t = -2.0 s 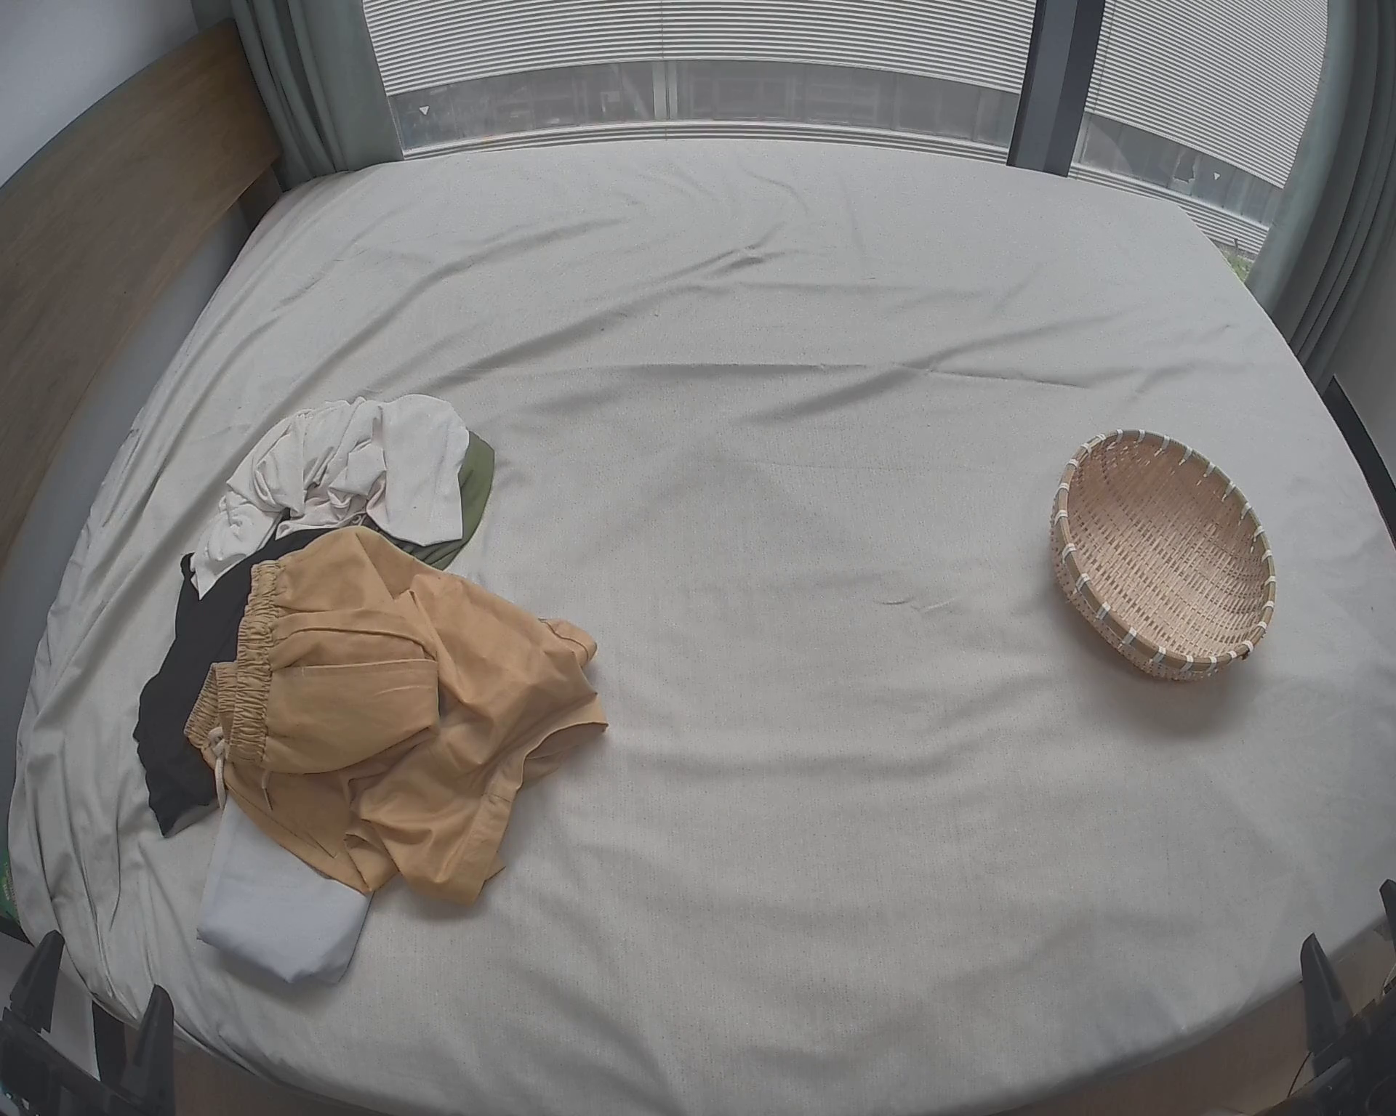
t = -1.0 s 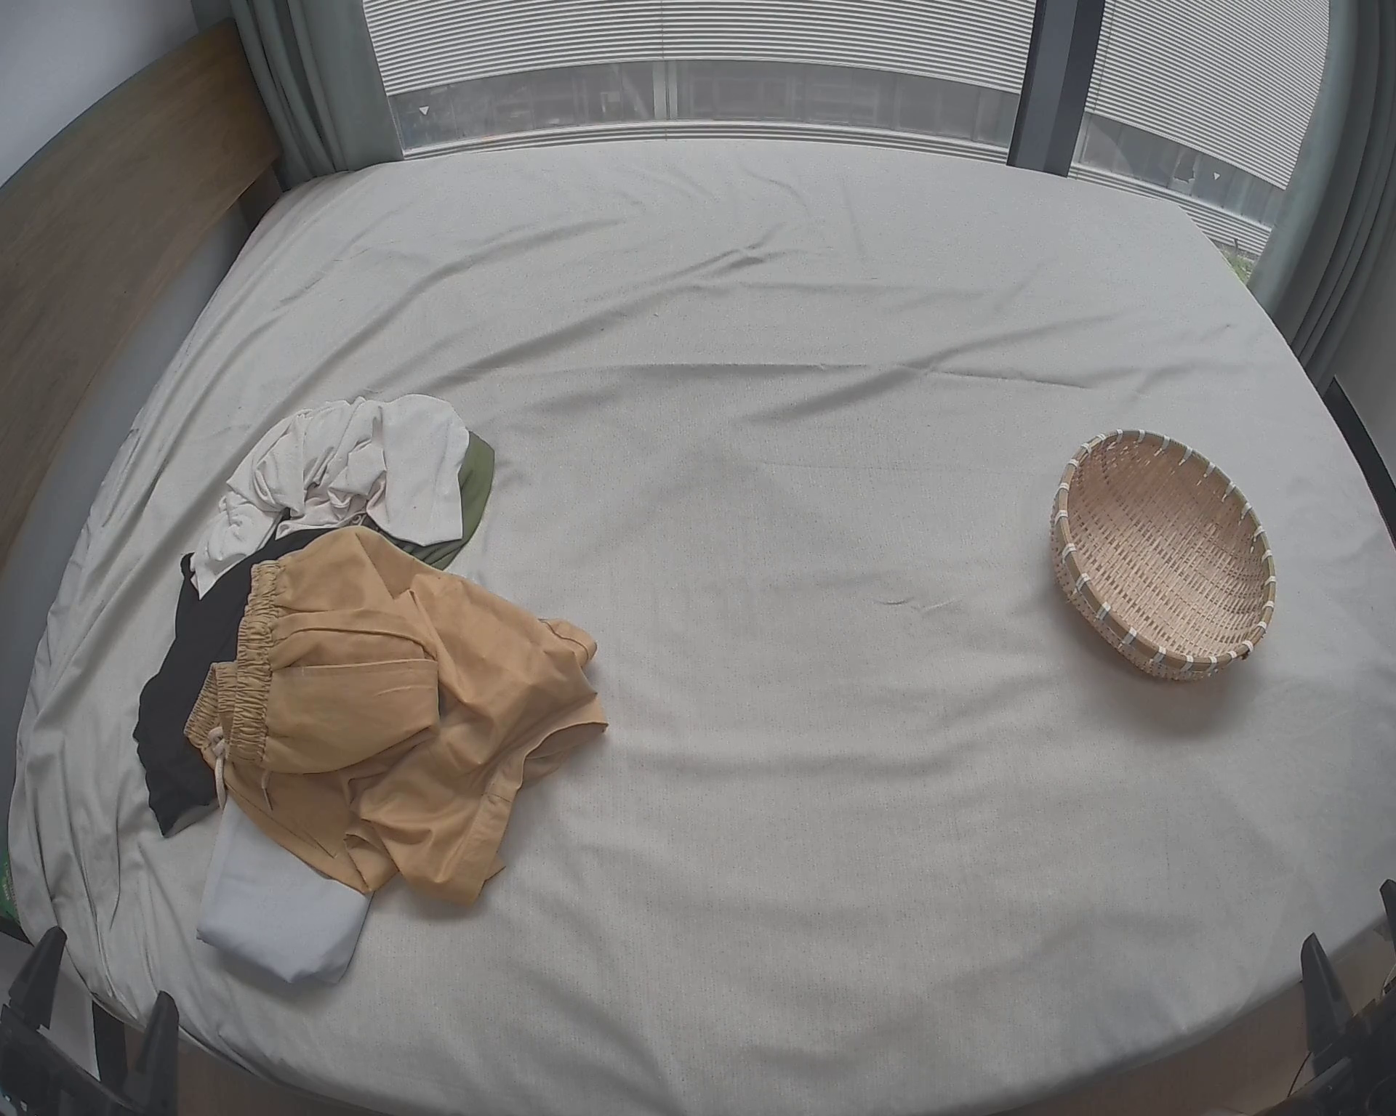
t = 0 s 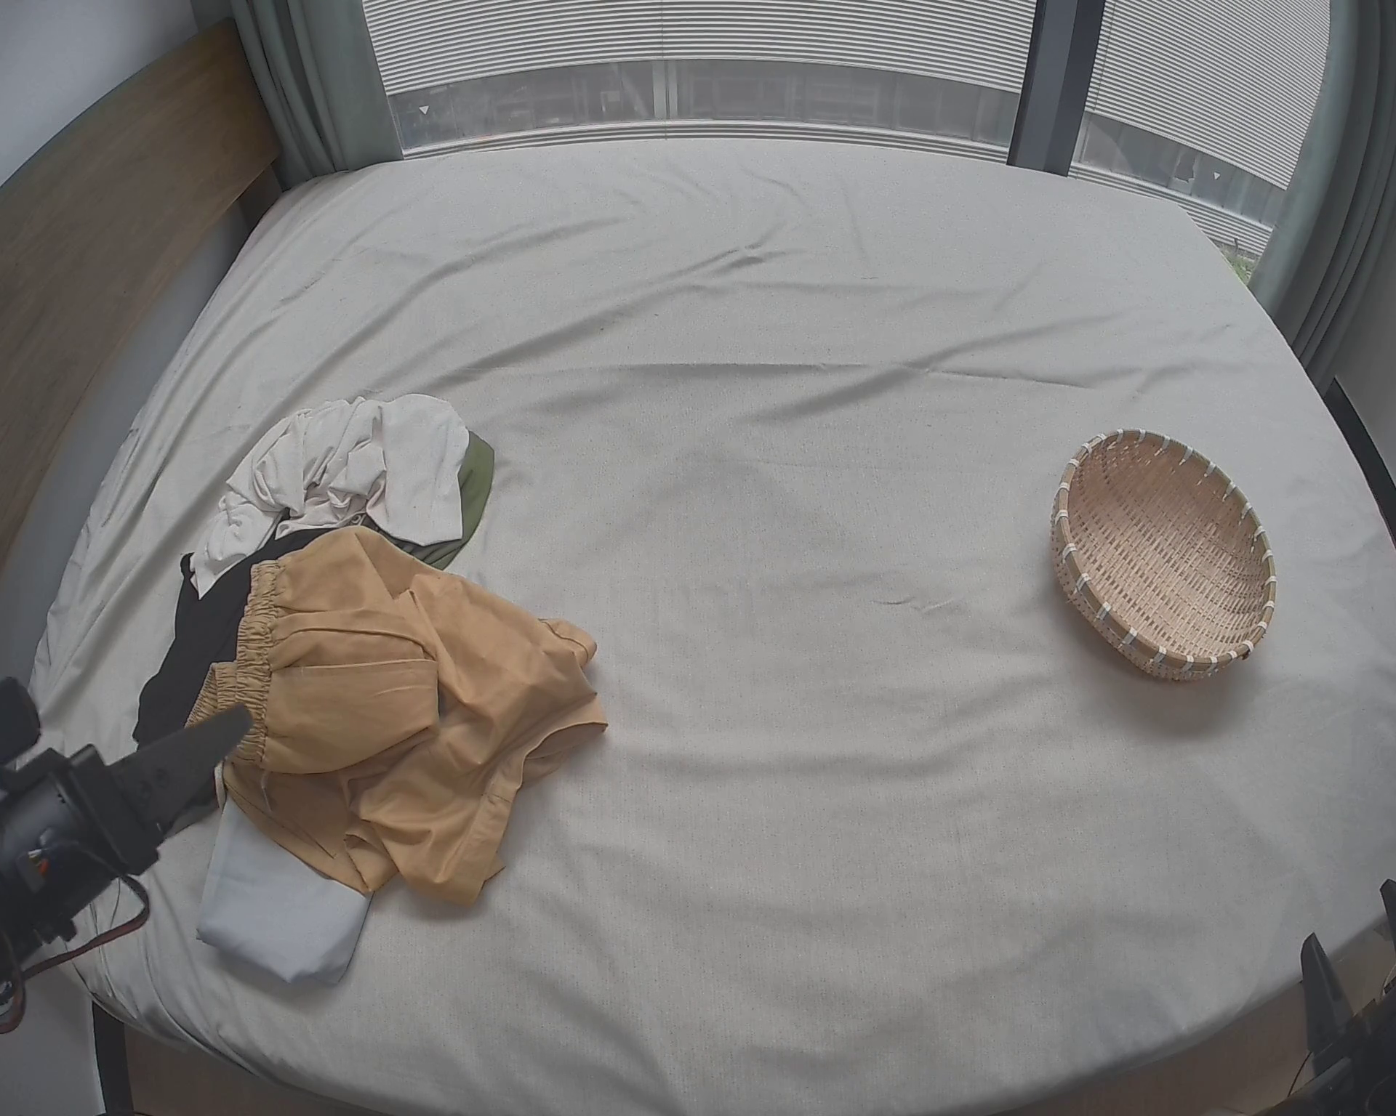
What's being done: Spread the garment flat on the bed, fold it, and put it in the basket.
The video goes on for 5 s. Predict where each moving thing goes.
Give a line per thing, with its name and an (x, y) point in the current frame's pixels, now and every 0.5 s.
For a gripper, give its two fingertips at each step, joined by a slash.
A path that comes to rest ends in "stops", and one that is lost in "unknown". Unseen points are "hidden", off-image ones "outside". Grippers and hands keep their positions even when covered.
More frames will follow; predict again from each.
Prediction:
tan drawstring shorts: (397, 706) (397, 706) (397, 706) (397, 706) (397, 706) (397, 706) (397, 706) (399, 705) (409, 700) (456, 712) (510, 730)
robot's left gripper: (196, 742)/(261, 715) (318, 799)/(398, 782) (367, 829)/(450, 802) (384, 842)/(456, 797) (404, 842)/(473, 800) (393, 896)/(463, 860) (410, 865)/(475, 825) (444, 851)/(505, 811) (501, 805)/(506, 801) (596, 798)/(602, 796) (714, 793)/(720, 791)

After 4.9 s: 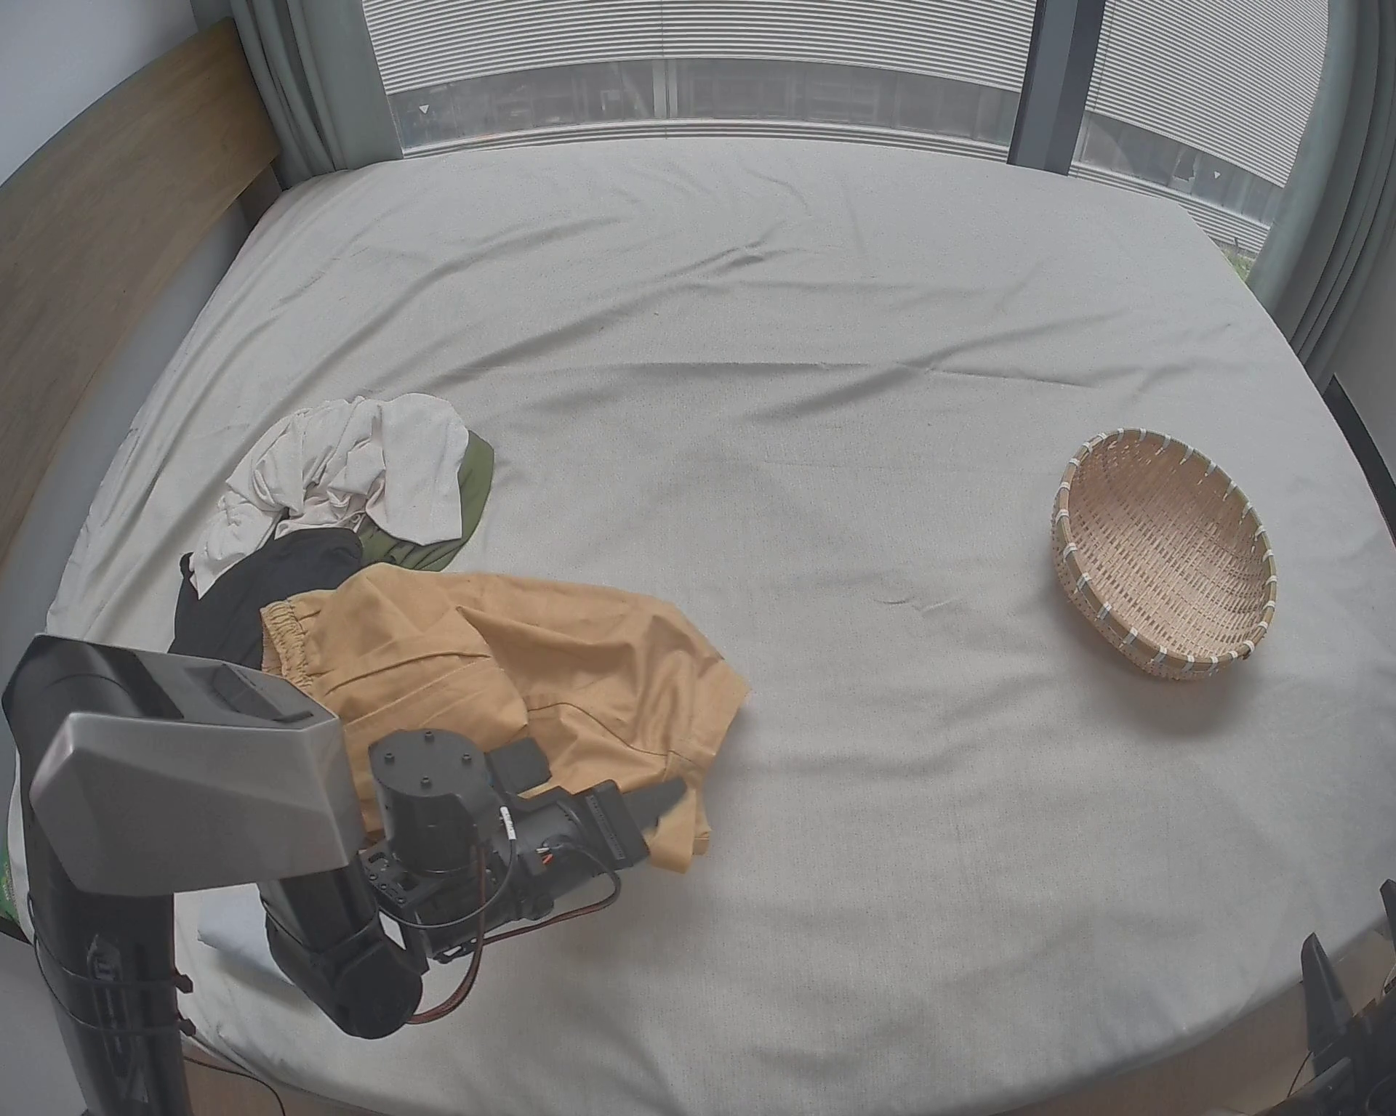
tan drawstring shorts: (497, 726) (560, 745) (611, 761) stops
robot's left gripper: (689, 787)/(695, 785) (808, 803)/(814, 801) (787, 832)/(878, 815) (683, 902)/(782, 912) (498, 847)/(586, 848) (391, 804)/(468, 809) (408, 828)/(484, 831) (463, 802)/(531, 786) (464, 737)/(529, 717) (492, 747)/(539, 739) (517, 690)/(521, 689)

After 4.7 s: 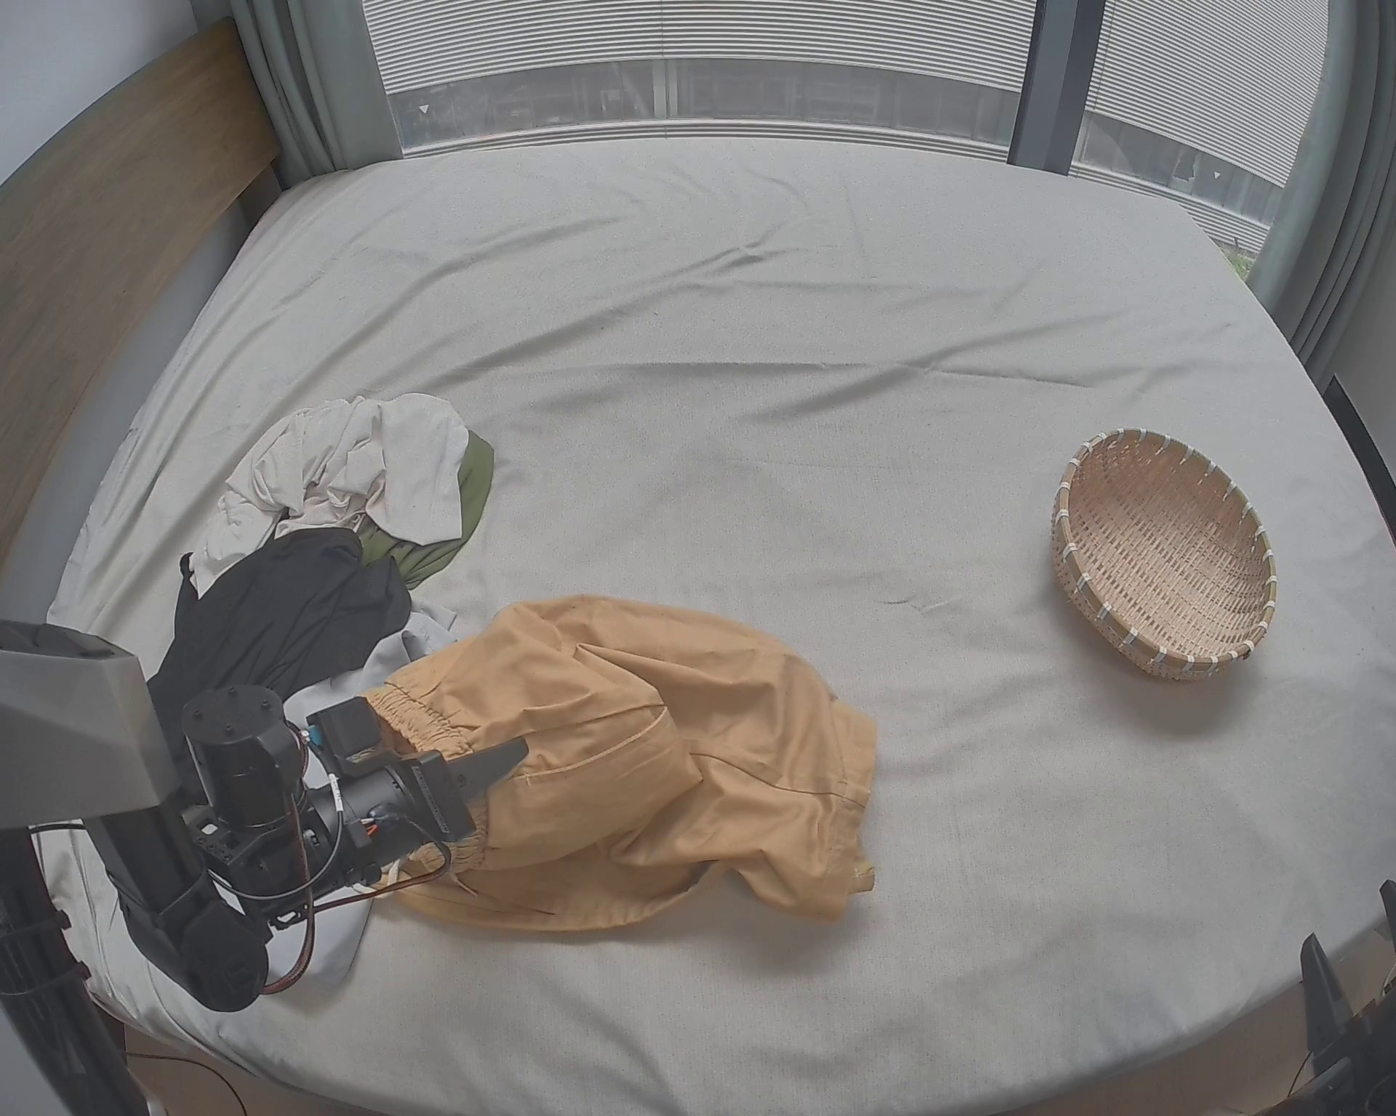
tan drawstring shorts: (619, 763) (611, 752) (611, 732) (617, 716) (626, 711) (619, 689) (614, 692) (609, 698) (607, 708) stops
robot's left gripper: (515, 745)/(520, 744) (510, 571)/(514, 569) (535, 483)/(539, 481) (551, 448)/(554, 446) (587, 442)/(591, 440) (589, 401)/(593, 398) (579, 409)/(583, 407) (562, 428)/(566, 426) (537, 448)/(541, 446) (545, 458)/(549, 457) (545, 463)/(549, 462)
robot's right gripper: (1317, 930)/(1389, 880) (1333, 915)/outside (1377, 815)/outside (1154, 709)/(1193, 714) (961, 745)/(1025, 757) (898, 771)/(967, 788) (838, 775)/(902, 798) (819, 746)/(878, 767) (816, 740)/(870, 765) (770, 740)/(827, 761) (791, 744)/(796, 746)

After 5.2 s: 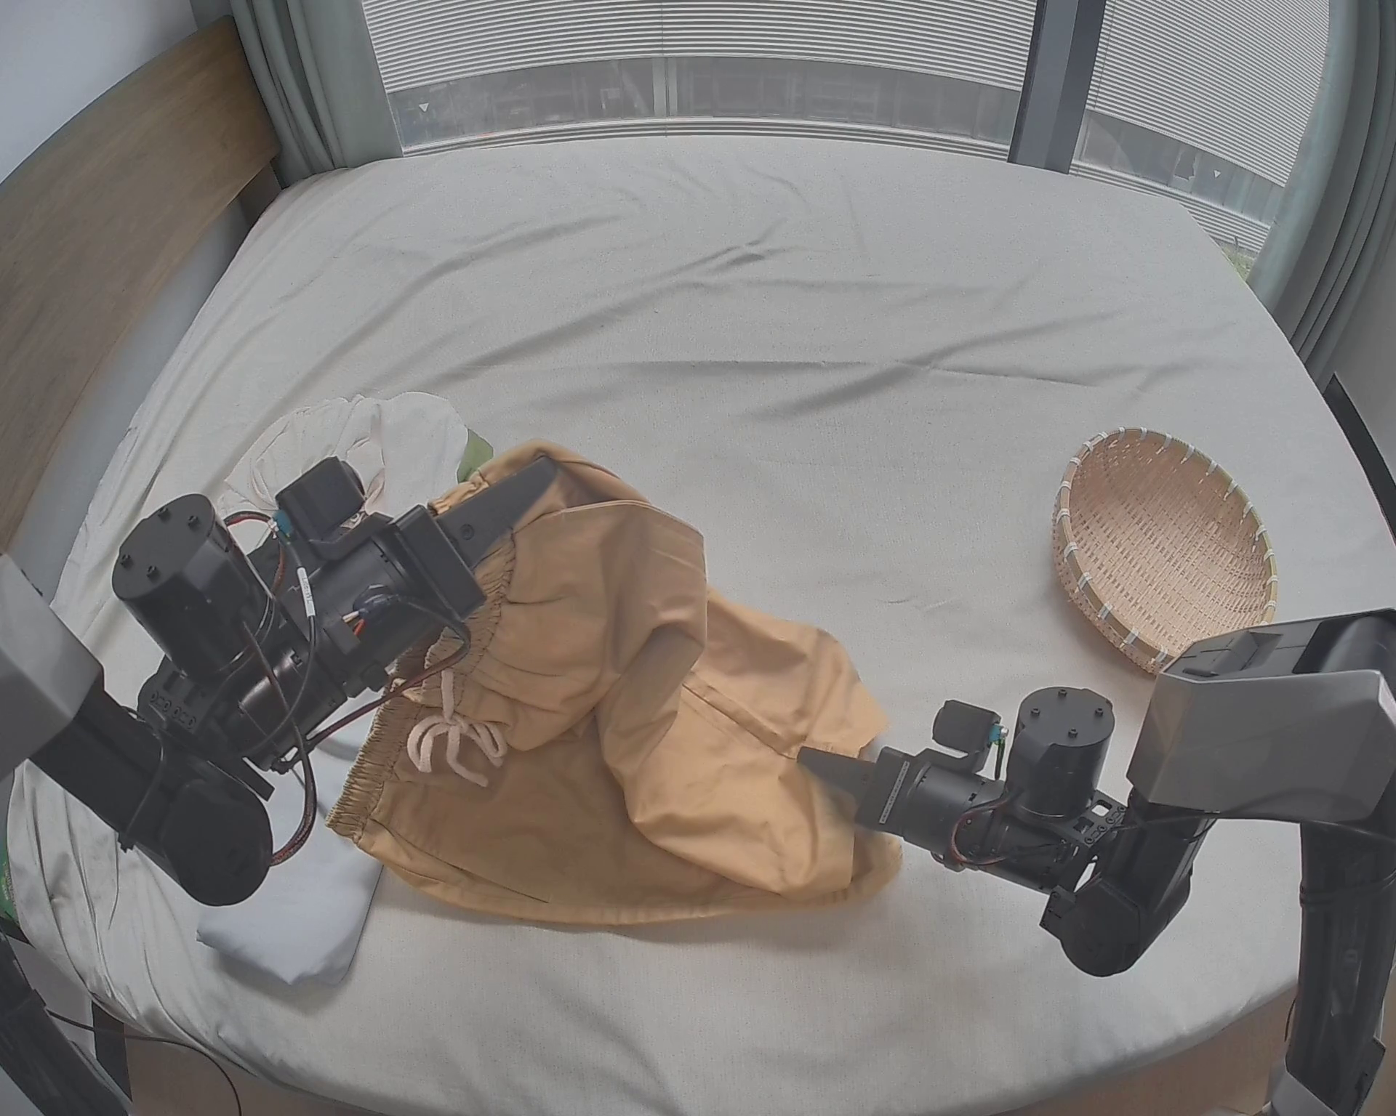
tan drawstring shorts: (606, 715) (608, 715) (610, 715) (630, 678) (694, 577) (749, 484) (791, 433) (741, 502) (730, 517) (718, 533) (711, 544)
robot's left gripper: (542, 467)/(546, 465) (542, 468)/(546, 466) (544, 483)/(548, 482) (577, 384)/(581, 382) (558, 288)/(561, 285) (439, 234)/(441, 230) (407, 292)/(409, 288) (366, 306)/(368, 302) (391, 321)/(393, 318) (389, 329)/(391, 326) (396, 358)/(399, 354)
robot's right gripper: (807, 749)/(812, 750) (750, 739)/(809, 753) (801, 733)/(804, 734) (887, 607)/(889, 608) (1039, 390)/(1041, 394) (1144, 178)/(1145, 183) (1166, 157)/(1167, 162) (1102, 334)/(1104, 337) (1043, 359)/(1045, 363) (1032, 369)/(1034, 372) (1019, 364)/(1021, 367)

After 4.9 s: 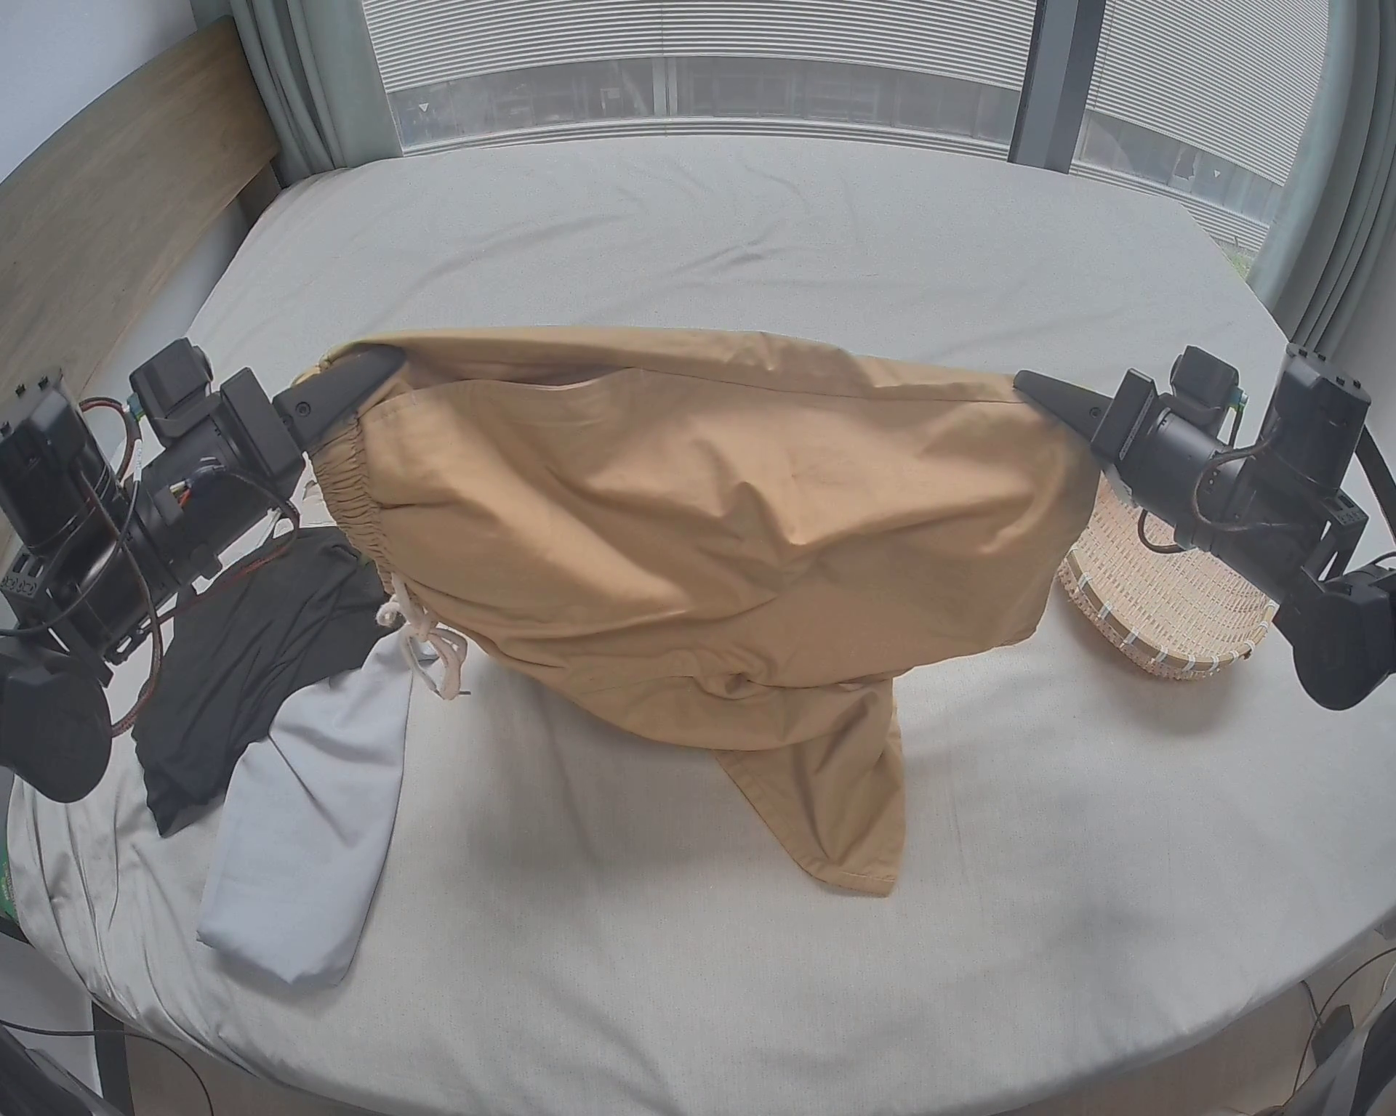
tan drawstring shorts: (709, 545) (721, 540) (735, 541) (727, 559) (707, 597) stops
robot's left gripper: (394, 356)/(396, 353) (435, 337)/(438, 333) (483, 325)/(486, 322) (483, 355)/(536, 310) (443, 414)/(506, 357) (396, 445)/(469, 391) (372, 511)/(449, 465) (396, 615)/(471, 623) (426, 691)/(500, 717) (438, 712)/(512, 738) (436, 714)/(510, 740)
robot's right gripper: (1022, 370)/(1024, 373) (1000, 335)/(1002, 337) (985, 322)/(987, 325) (954, 320)/(990, 352) (946, 358)/(998, 399) (943, 431)/(997, 465) (933, 536)/(991, 557) (905, 699)/(973, 696) (881, 804)/(953, 786) (836, 861)/(908, 837) (874, 857)/(879, 856)

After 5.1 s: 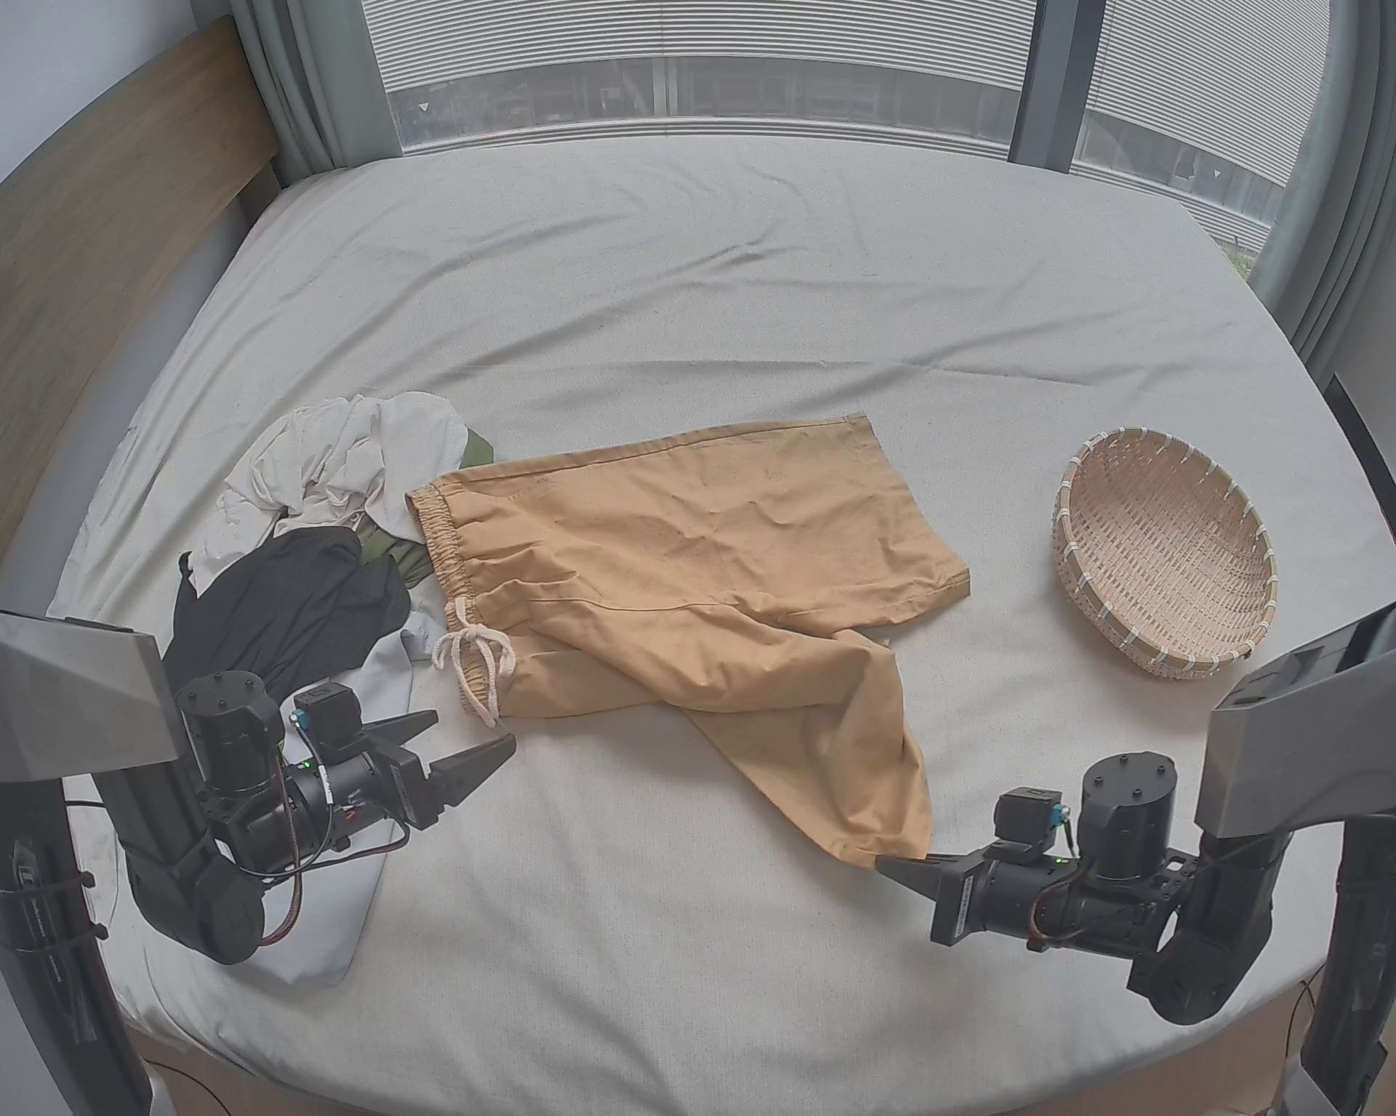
robot's left gripper: (436, 714)/(510, 740) (435, 708)/(509, 733) (437, 708)/(511, 731) (464, 704)/(536, 728) (509, 718)/(532, 727) (513, 676)/(517, 675) (496, 693)/(500, 689) (492, 684)/(498, 678) (455, 685)/(516, 646) (477, 767)/(548, 780) (478, 742)/(552, 772)
robot's right gripper: (886, 855)/(890, 853) (976, 842)/(980, 840) (1020, 792)/(1025, 791) (963, 805)/(1028, 793) (955, 813)/(1024, 799) (947, 821)/(1017, 806) (939, 836)/(1010, 820) (935, 846)/(1007, 829) stops

